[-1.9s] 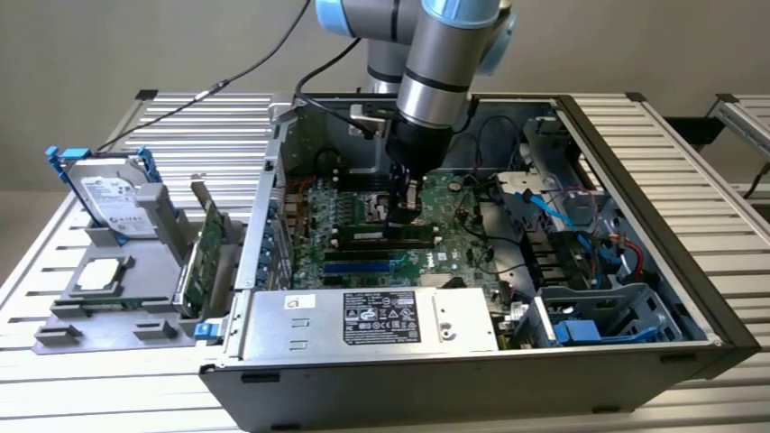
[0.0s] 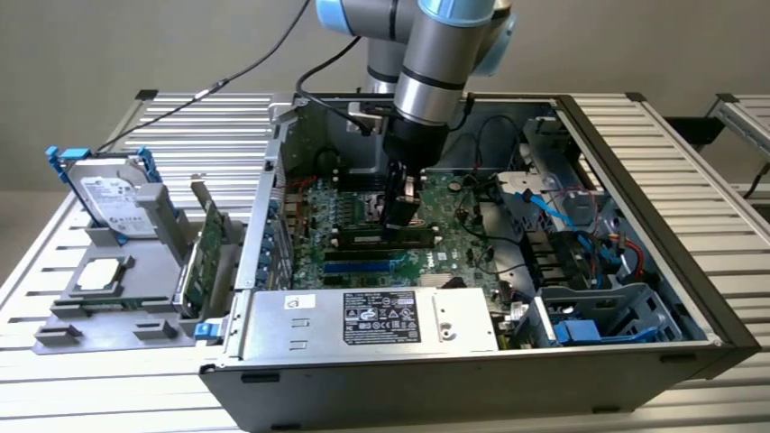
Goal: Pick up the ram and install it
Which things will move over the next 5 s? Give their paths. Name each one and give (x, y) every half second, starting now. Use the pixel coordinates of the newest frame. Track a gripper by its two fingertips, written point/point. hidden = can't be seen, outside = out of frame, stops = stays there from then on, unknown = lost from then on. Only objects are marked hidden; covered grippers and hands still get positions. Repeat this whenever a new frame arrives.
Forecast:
gripper: (386, 226)/(388, 238) (386, 224)/(387, 237) (386, 225)/(388, 237) (387, 222)/(388, 234) (387, 218)/(388, 229) (387, 213)/(388, 224) (386, 209)/(388, 220) (386, 207)/(388, 218) (386, 210)/(387, 215) stops

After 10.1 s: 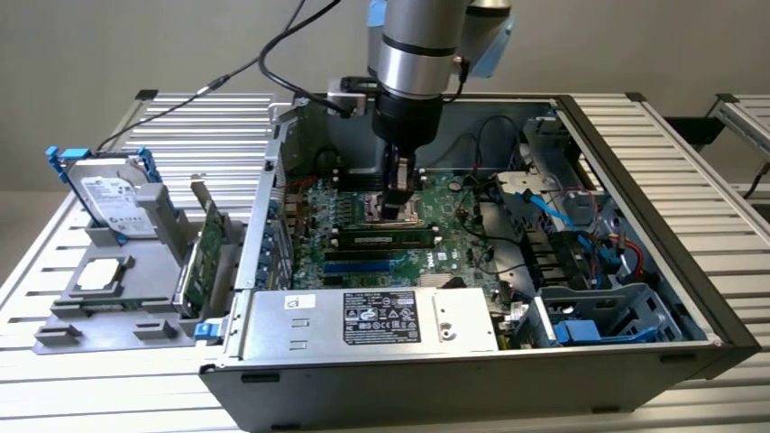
gripper: (388, 216)/(388, 216) (389, 220)/(389, 220) (390, 225)/(390, 225) (390, 227)/(390, 227) (390, 228)/(390, 228) stops

